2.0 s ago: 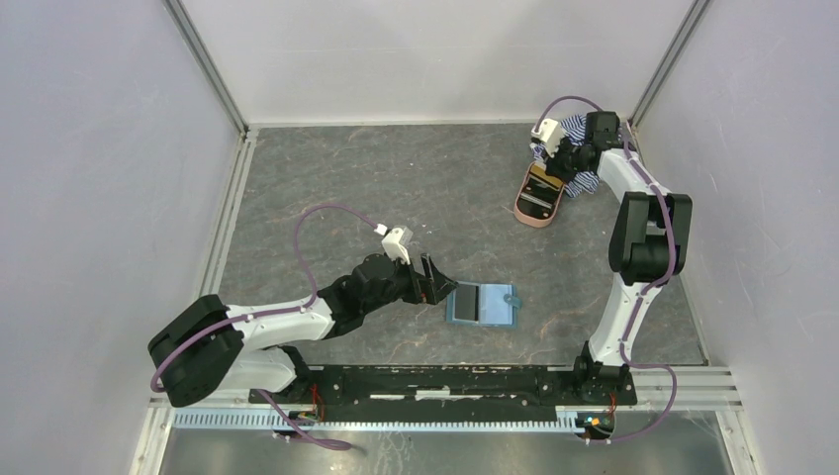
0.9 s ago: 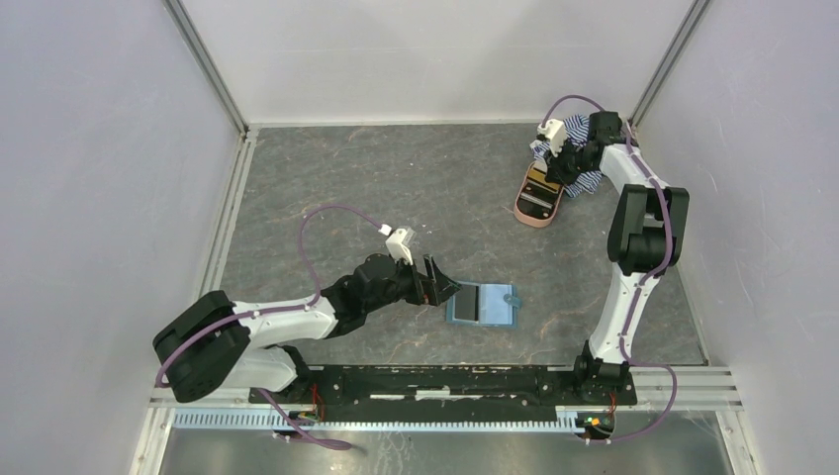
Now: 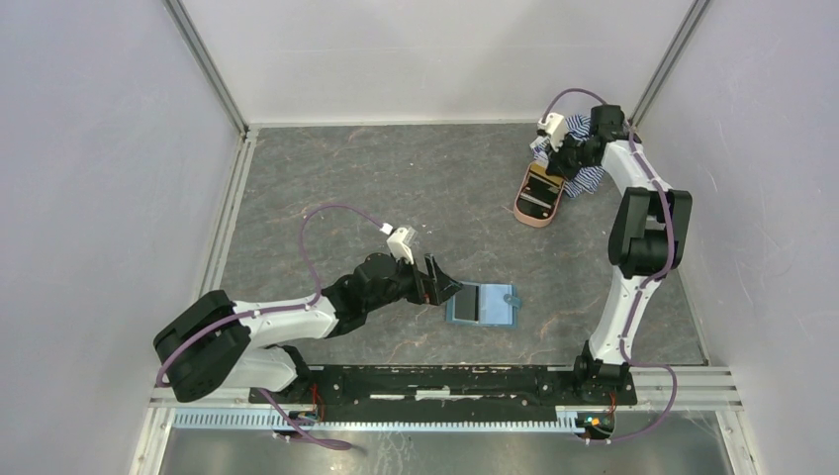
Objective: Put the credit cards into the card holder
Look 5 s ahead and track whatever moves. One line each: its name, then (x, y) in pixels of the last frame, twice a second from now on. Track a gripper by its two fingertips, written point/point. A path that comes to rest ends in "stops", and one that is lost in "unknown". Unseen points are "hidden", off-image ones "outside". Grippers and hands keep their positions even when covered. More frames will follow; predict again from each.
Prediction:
orange credit card: (545, 176) (543, 168) (527, 183) (515, 195) (510, 199) (508, 200) (506, 199) (504, 198) (501, 202) (496, 207) (496, 207)
white credit card: hidden hidden (516, 193) (512, 197) (507, 201) (505, 202) (504, 201) (502, 200) (500, 203) (495, 208) (494, 209)
robot's left gripper: (438, 281)/(461, 285) (452, 251)/(472, 254) (473, 224)/(484, 223) (482, 213)/(484, 213) (491, 201)/(491, 200) (492, 202)/(492, 201) (491, 200)/(491, 200) (490, 198)/(490, 198) (491, 201)/(491, 201) (484, 203)/(484, 203) (483, 203)/(483, 203)
robot's right gripper: (548, 171)/(548, 171) (548, 162)/(548, 162) (530, 180)/(530, 180) (521, 193)/(521, 193) (515, 196)/(515, 196) (513, 197)/(513, 197) (512, 196)/(512, 196) (509, 195)/(509, 195) (506, 199)/(506, 199) stops

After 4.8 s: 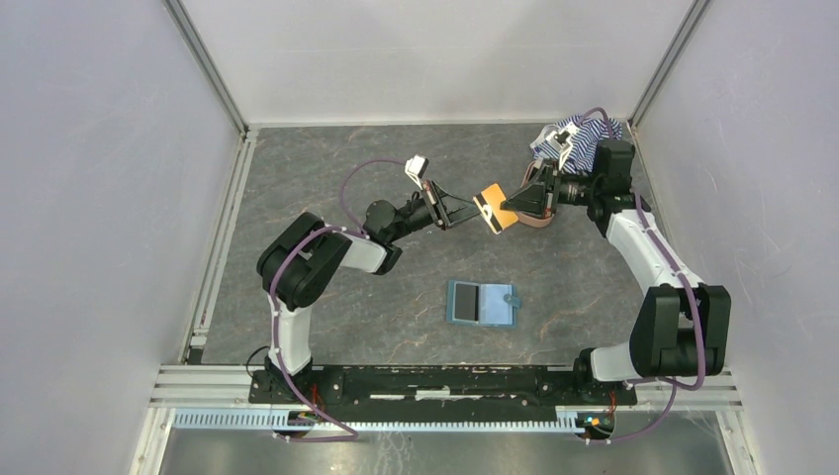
orange credit card: (497, 207) (496, 207) (490, 214) (485, 220) (480, 227) (479, 233) (480, 232) (482, 232) (484, 232) (488, 221) (496, 201)
white credit card: (494, 209) (493, 210) (487, 216) (482, 222) (476, 228) (476, 235) (476, 234) (478, 234) (480, 234) (479, 237) (477, 243)
robot's left gripper: (484, 204)/(484, 204) (482, 204)/(482, 204) (477, 204)/(477, 204) (466, 198)/(466, 198) (468, 221)/(468, 221) (468, 227)/(468, 227) (468, 225)/(468, 225) (469, 225)/(469, 225) (472, 226)/(472, 226) (472, 226)/(472, 226) (473, 237)/(473, 237)
robot's right gripper: (503, 203)/(503, 203) (503, 203)/(503, 203) (502, 202)/(502, 202) (508, 195)/(509, 188) (480, 200)/(478, 169) (469, 225)/(465, 202) (467, 225)/(465, 213) (469, 222)/(468, 216) (469, 221)/(469, 216) (468, 216)/(468, 212) (466, 196)/(466, 196)

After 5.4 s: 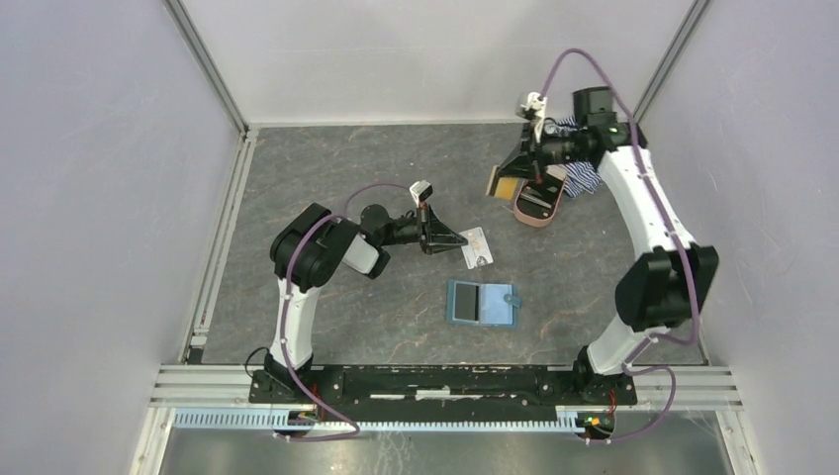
orange credit card: (503, 184) (531, 176) (541, 182) (545, 182) hidden hidden (539, 193) (539, 193) hidden (539, 193) (539, 193)
white credit card: (476, 248) (461, 249) (448, 252) (443, 259) (442, 263) (443, 264) (443, 264) (451, 265) (471, 269) (479, 270) (487, 274)
robot's left gripper: (468, 241)/(468, 241) (452, 238)/(452, 238) (440, 250)/(440, 250) (434, 255)/(434, 255) (434, 258)/(434, 258) (435, 259)/(435, 259) (436, 260)/(436, 260) (440, 262)/(440, 262) (462, 265)/(462, 265) (471, 265)/(471, 265) (480, 269)/(480, 269)
robot's right gripper: (497, 171)/(497, 171) (539, 160)/(539, 160) (526, 179)/(526, 179) (536, 173)/(536, 172) (532, 184)/(535, 174) (535, 183)/(538, 172) (541, 183)/(545, 172) (529, 181)/(534, 170) (498, 258)/(498, 238) (499, 285)/(496, 264) (495, 282)/(493, 275)

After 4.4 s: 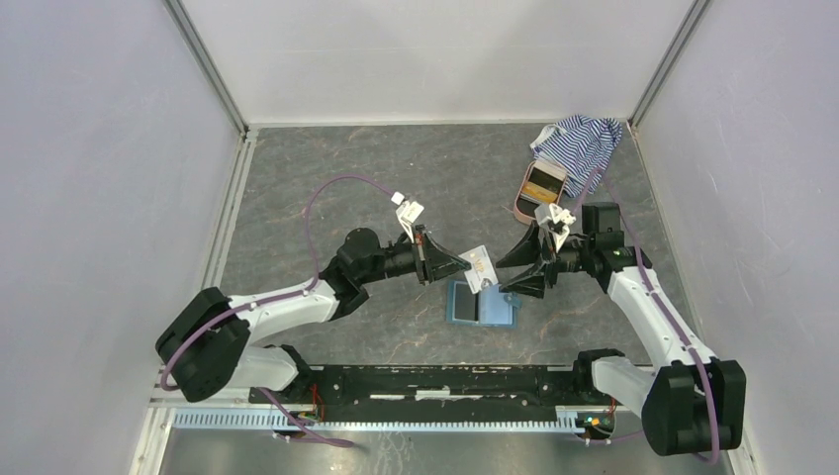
white credit card: (478, 269) (486, 273) (490, 275) (493, 275) (495, 276) (502, 274) (506, 273) (507, 273) (507, 273) (505, 275) (497, 279)
blue card holder: (481, 303) (481, 303) (481, 303) (481, 303) (481, 303) (481, 303) (481, 303) (481, 303) (470, 298) (458, 294) (458, 294)
robot's left gripper: (470, 264)/(470, 264) (479, 268)/(479, 268) (485, 270)/(485, 270) (478, 262)/(490, 275) (430, 241)/(452, 255) (422, 292)/(443, 293) (437, 306)/(451, 302) (455, 309)/(460, 307) (445, 306)/(445, 306) (426, 304)/(435, 300) (403, 285)/(421, 279)
robot's right gripper: (499, 286)/(496, 264) (496, 281)/(494, 273) (492, 280)/(491, 278) (491, 284)/(491, 284) (495, 281)/(495, 281) (504, 277)/(504, 277) (506, 277)/(506, 277) (506, 277)/(506, 277) (507, 278)/(507, 278) (507, 278)/(507, 278) (492, 290)/(492, 290)

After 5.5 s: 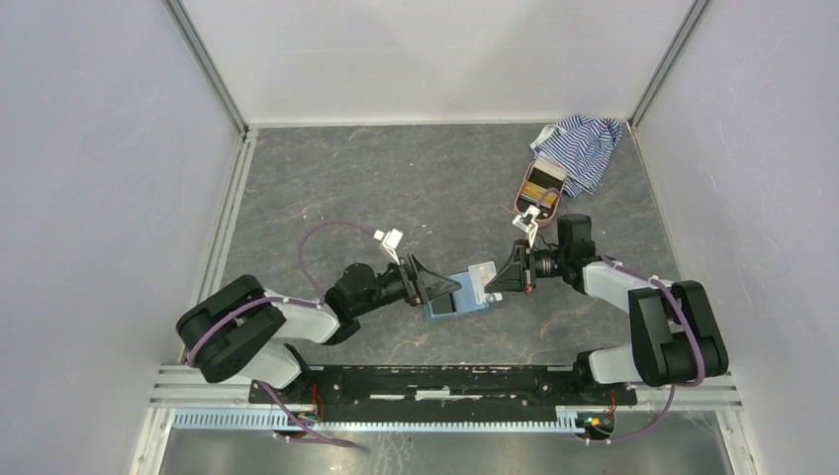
white credit card: (485, 282) (486, 278) (488, 281) (480, 282) (442, 289) (444, 290) (443, 290) (442, 292) (444, 293) stops
robot's left gripper: (449, 284)/(459, 282) (469, 286)/(475, 285) (482, 281)/(484, 281) (481, 282)/(481, 282) (440, 290)/(440, 290) (442, 291)/(442, 291) (440, 288)/(440, 288) (439, 293)/(439, 293) (441, 293)/(441, 293) stops
robot's right gripper: (485, 287)/(485, 287) (486, 283)/(486, 283) (487, 286)/(487, 286) (489, 292)/(487, 281) (492, 281)/(499, 264) (483, 281)/(484, 278) (480, 288)/(480, 287) stops

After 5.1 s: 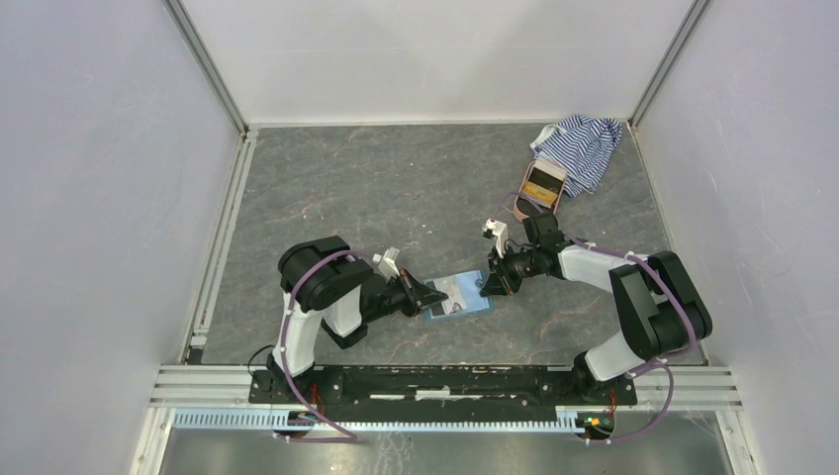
robot's left gripper: (447, 296)/(447, 296) (448, 299)/(448, 299) (453, 297)/(453, 297) (456, 297)/(456, 297) (455, 295)/(461, 290) stops

